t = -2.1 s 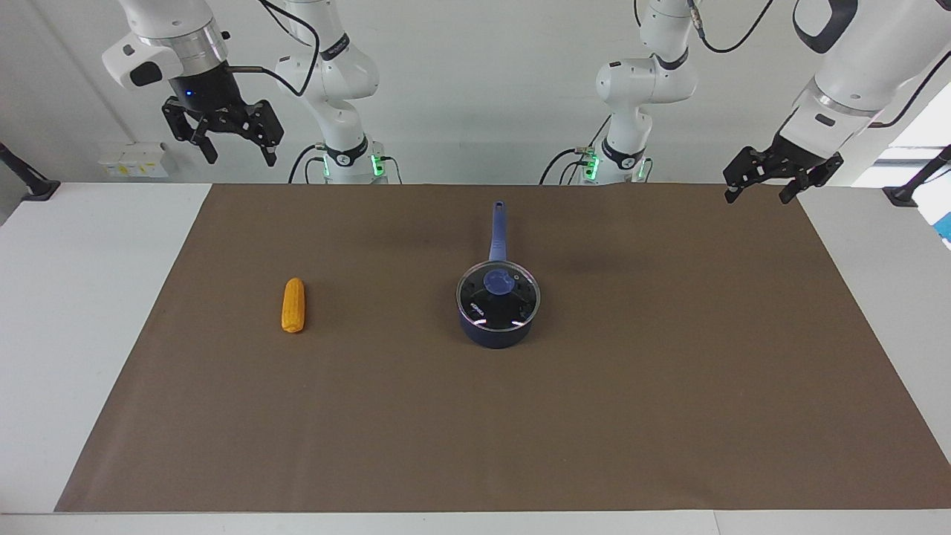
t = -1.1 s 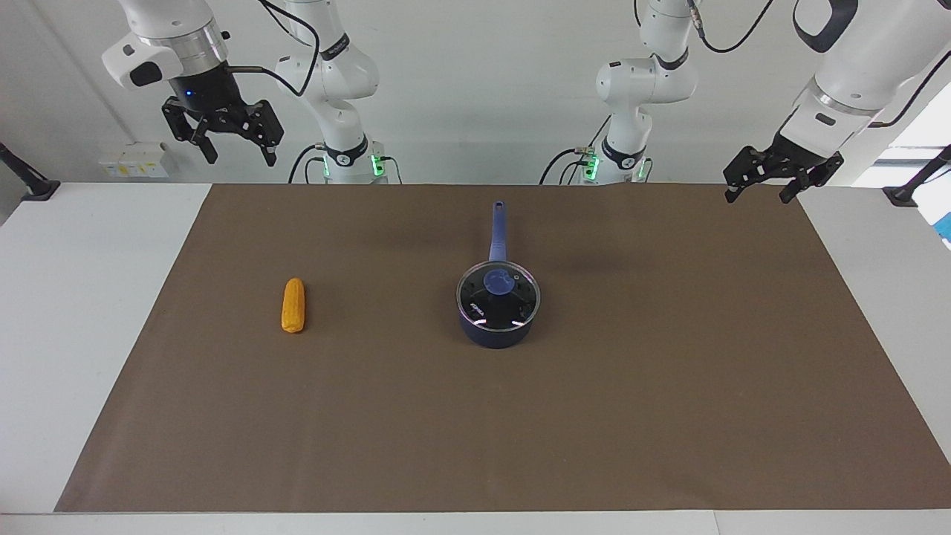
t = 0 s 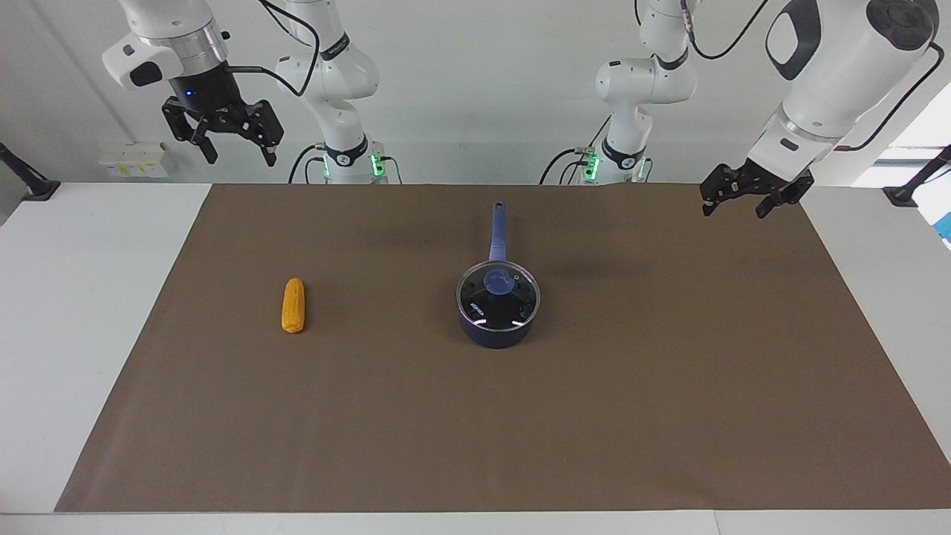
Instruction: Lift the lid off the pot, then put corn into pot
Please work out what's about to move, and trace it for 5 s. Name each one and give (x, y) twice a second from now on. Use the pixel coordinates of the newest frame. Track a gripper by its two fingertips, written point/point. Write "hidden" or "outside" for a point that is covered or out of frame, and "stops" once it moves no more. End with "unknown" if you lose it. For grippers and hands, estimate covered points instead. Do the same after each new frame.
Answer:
glass lid with blue knob: (498, 294) (498, 294) (498, 294) (498, 294) (498, 294) (498, 294) (498, 294) (496, 294) (500, 291) (542, 283) (616, 277)
robot's left gripper: (710, 212)/(760, 213) (674, 233)/(722, 237) (624, 259)/(671, 266) (544, 279)/(588, 284) (490, 272)/(533, 273) (472, 279)/(514, 278) (475, 287)/(518, 285) (483, 291)/(512, 289) (490, 286)/(517, 283) (534, 278)/(563, 274) (612, 274)/(643, 273)
robot's right gripper: (215, 159)/(270, 162) (215, 159)/(270, 162) (215, 159)/(270, 162) (215, 159)/(270, 162) (215, 159)/(270, 162) (215, 159)/(270, 162) (215, 159)/(270, 162) (220, 167)/(276, 167) (232, 254)/(282, 251) (260, 303)/(304, 294) (269, 315)/(310, 305)

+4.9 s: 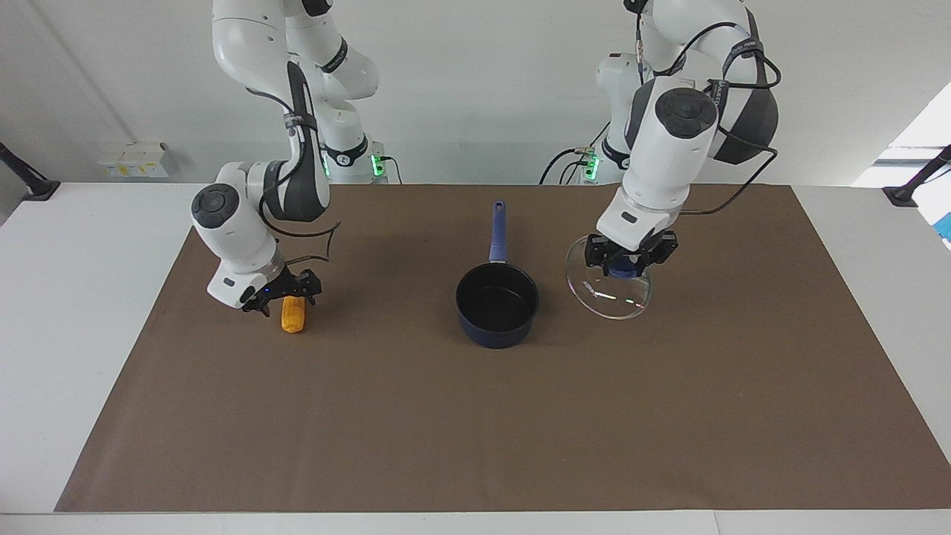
glass lid with blue knob: (609, 276) (655, 281) (693, 275) (705, 281) stops
yellow corn cob: (293, 305) (293, 305) (293, 303) (303, 265) (382, 264) (460, 278) (497, 293) (498, 300) (498, 304) (497, 311) (497, 313)
robot's left gripper: (605, 274)/(635, 273) (650, 279)/(679, 280) (690, 274)/(718, 277) (704, 280)/(731, 285) (695, 268)/(728, 274) (698, 270)/(739, 275) (697, 283)/(739, 282) (724, 254)/(772, 253) (735, 215)/(785, 215) (739, 189)/(790, 190) (738, 187)/(789, 187)
robot's right gripper: (269, 313)/(311, 302) (273, 318)/(311, 308) (285, 315)/(301, 311) (293, 277)/(312, 277) (371, 270)/(390, 271) (453, 285)/(471, 286) (490, 300)/(507, 300) (491, 306)/(508, 306) (490, 308)/(507, 307) (480, 307)/(513, 306) (469, 302)/(512, 301)

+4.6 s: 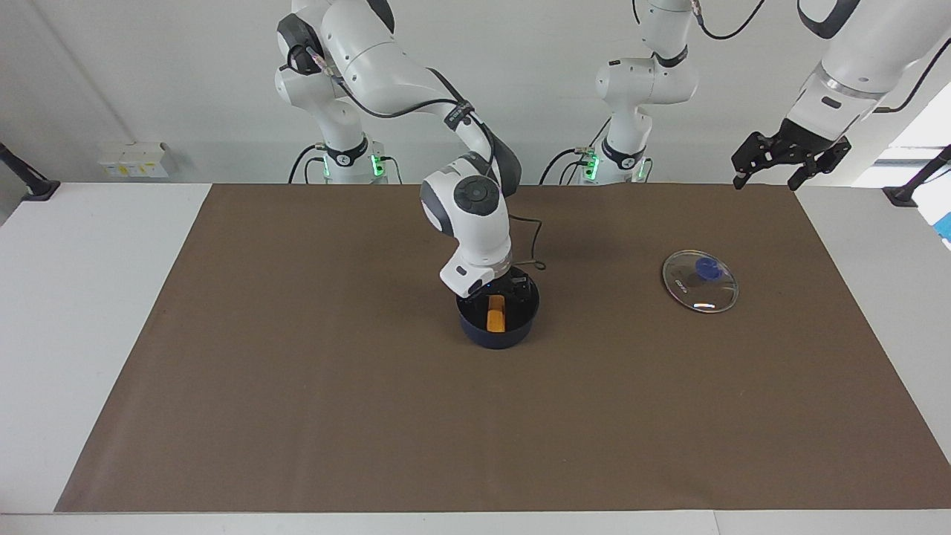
robot's right gripper: (476, 308)/(514, 307) (452, 293)/(497, 294) (380, 239)/(430, 243) (298, 190)/(350, 196) (232, 146)/(284, 156) (200, 148)/(255, 151) (211, 157)/(266, 160) stops

